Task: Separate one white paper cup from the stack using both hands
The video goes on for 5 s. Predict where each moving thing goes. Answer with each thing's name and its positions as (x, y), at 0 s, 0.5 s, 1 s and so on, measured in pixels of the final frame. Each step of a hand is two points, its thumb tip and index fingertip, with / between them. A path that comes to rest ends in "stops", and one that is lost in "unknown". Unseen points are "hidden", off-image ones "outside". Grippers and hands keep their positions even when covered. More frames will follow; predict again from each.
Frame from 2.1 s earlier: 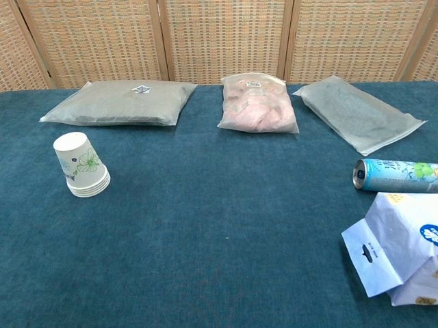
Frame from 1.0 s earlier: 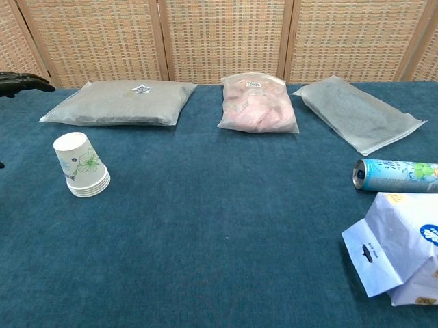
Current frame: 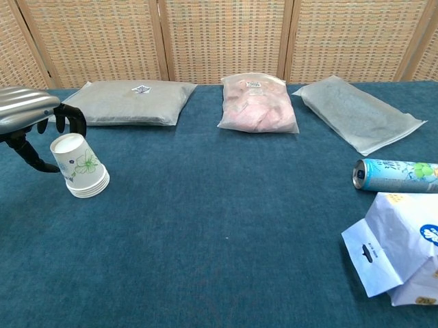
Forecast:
stack of white paper cups: (80, 166) (82, 161) (109, 105) (181, 26) (242, 24) (281, 32) (304, 35) (312, 36) (308, 33) stops
white paper cup with blue flower: (82, 171) (85, 166) (115, 109) (189, 27) (250, 24) (291, 32) (313, 35) (321, 36) (317, 33) stops
left robot hand: (60, 169)/(83, 138) (66, 164)/(84, 133) (89, 109)/(95, 74) (159, 27)/(159, 21) (220, 24)/(217, 22) (258, 33)/(254, 30) (279, 36)/(275, 33) (287, 37)/(282, 34) stops
right robot hand: outside outside outside outside outside (420, 22)/(421, 0) (399, 26)/(399, 0) (372, 33)/(370, 0) (365, 36)/(363, 0) (362, 34)/(361, 1) (358, 28)/(359, 4)

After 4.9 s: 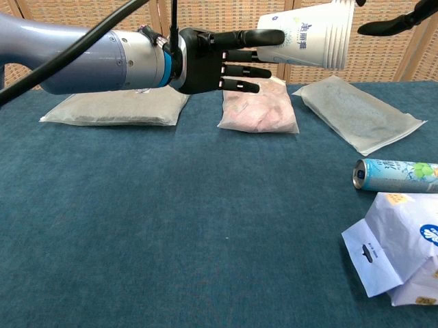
stack of white paper cups: (307, 36) (307, 38) (315, 39) (314, 38) (311, 38) (303, 34) (280, 33) (231, 43) (165, 71) (102, 122) (83, 157)
white paper cup with blue flower: (317, 36) (317, 38) (325, 40) (324, 38) (322, 38) (326, 32) (346, 29) (376, 39) (399, 73) (405, 109) (413, 134)
left robot hand: (285, 37)/(280, 34) (285, 40)/(280, 37) (292, 36)/(287, 34) (291, 36)/(286, 34) (287, 35)/(283, 33) (285, 34)/(280, 32) (265, 33)/(261, 32) (214, 43)/(212, 33) (149, 70)/(151, 44) (84, 118)/(100, 84) (58, 137)/(88, 82)
right robot hand: (358, 30)/(361, 5) (359, 18)/(353, 0) (351, 20)/(346, 1) (348, 20)/(340, 4) (346, 19)/(339, 5) (352, 12)/(344, 1) (375, 7)/(369, 0) (410, 18)/(402, 11) (432, 49)/(420, 41) (419, 77)/(410, 66) (381, 55)/(381, 34)

